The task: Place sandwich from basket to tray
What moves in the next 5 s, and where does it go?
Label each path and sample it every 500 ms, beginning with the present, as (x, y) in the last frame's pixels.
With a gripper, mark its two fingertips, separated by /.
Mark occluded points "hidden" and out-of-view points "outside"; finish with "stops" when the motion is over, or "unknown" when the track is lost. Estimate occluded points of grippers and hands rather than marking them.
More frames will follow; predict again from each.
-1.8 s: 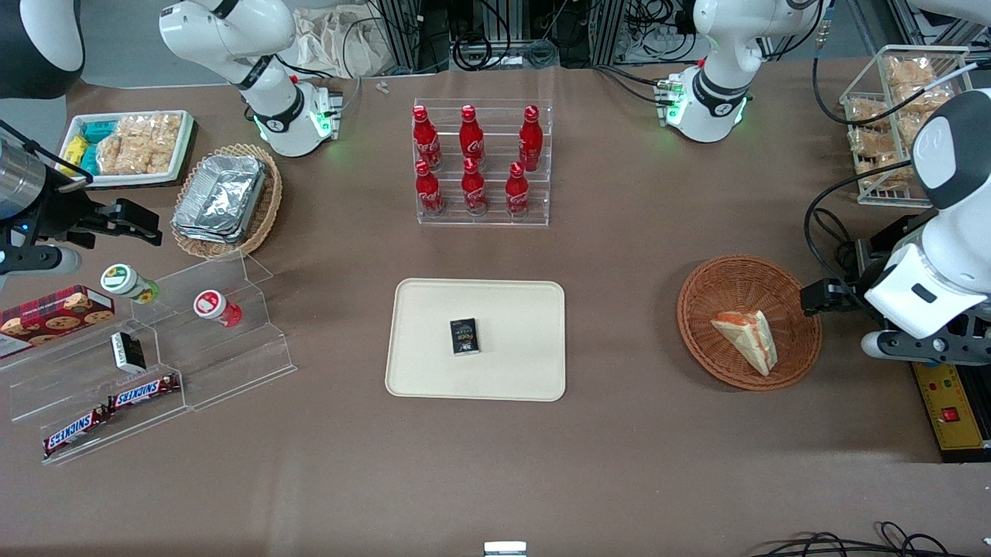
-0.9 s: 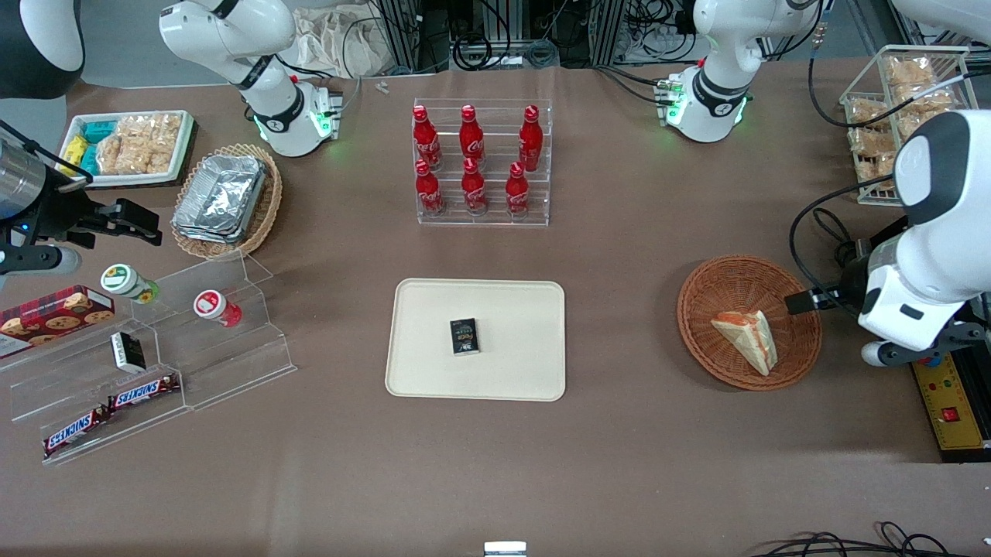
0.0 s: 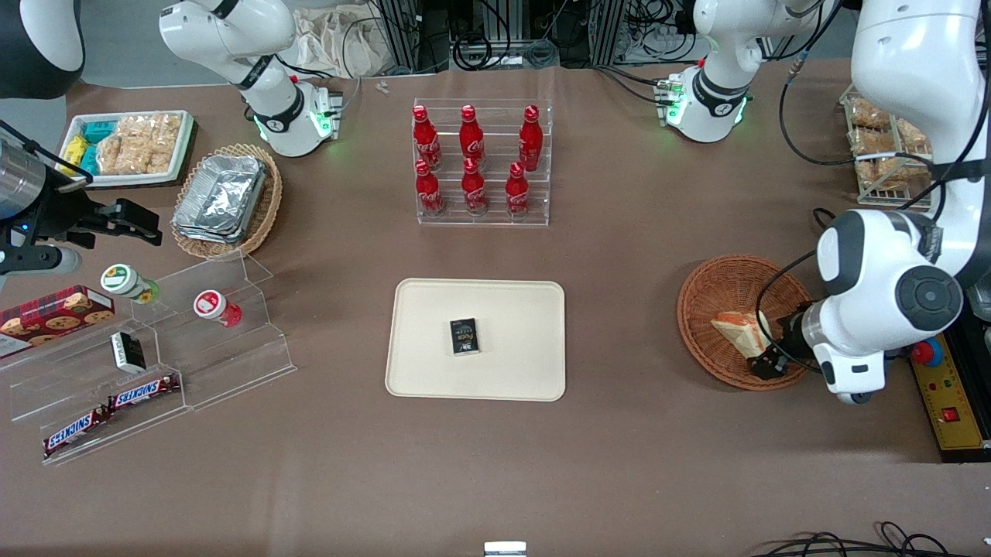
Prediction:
gripper: (762, 369)/(787, 332) (755, 373)/(780, 337) (745, 368)/(770, 334) (738, 363)/(761, 330) (737, 360)/(763, 328) (736, 355)/(758, 329) (750, 346)/(756, 339) (754, 349)/(756, 347) (764, 353)/(786, 336) (790, 335)/(846, 322) (752, 349)/(795, 329)

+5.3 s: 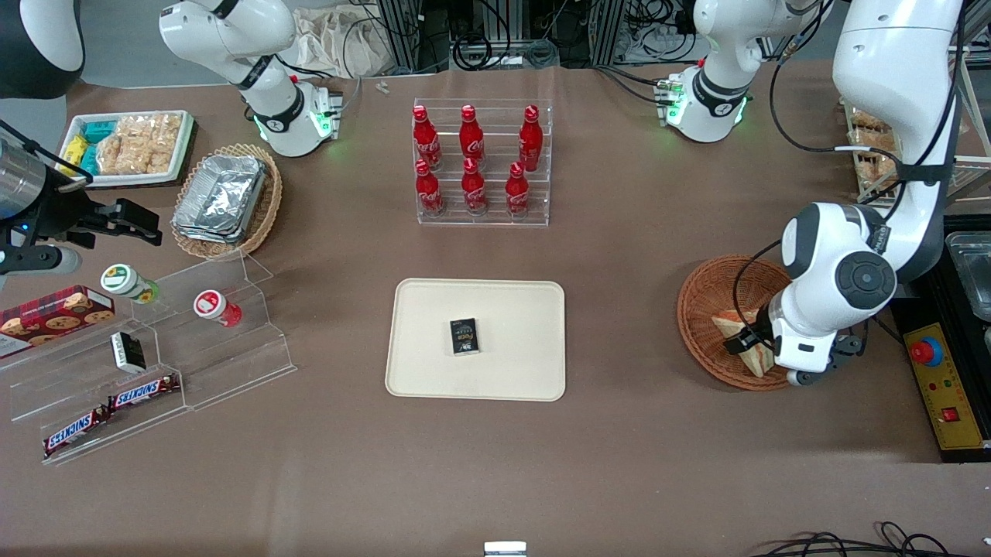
triangular sandwich: (748, 337) (748, 337) (748, 339) (747, 335) (751, 331) (696, 333) (594, 336) (540, 344) (542, 348) stops
gripper: (737, 350)/(772, 326) (731, 346)/(764, 322) (733, 343)/(756, 325) (740, 333)/(749, 328) (750, 324)/(759, 321) (699, 316)/(708, 316) (576, 309)/(584, 311) (529, 329)/(536, 330) (540, 341)/(547, 342) (533, 344)/(556, 345) (530, 332)/(576, 333)

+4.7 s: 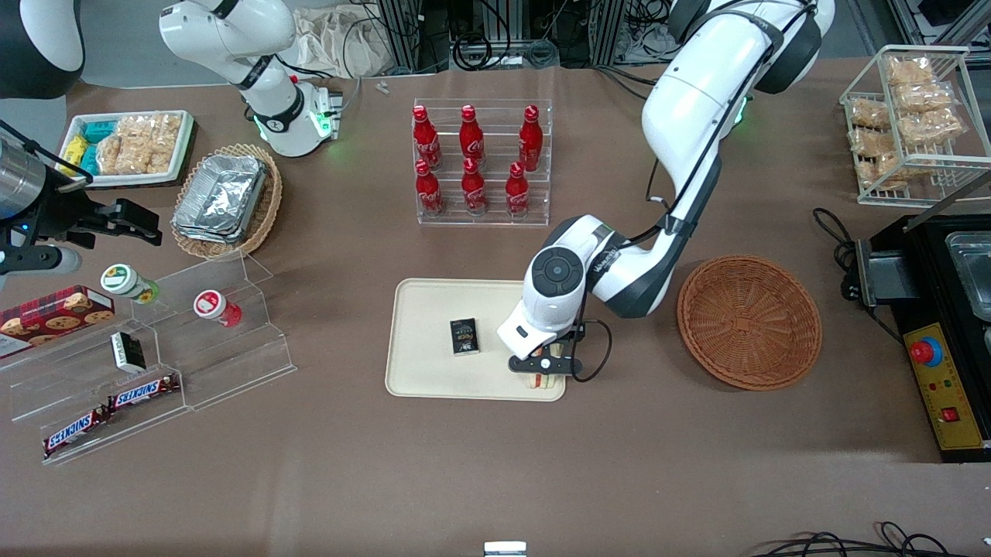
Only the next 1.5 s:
gripper: (526, 346)/(560, 347) (543, 323)/(592, 323) (692, 280)/(748, 285) (740, 262)/(799, 273)

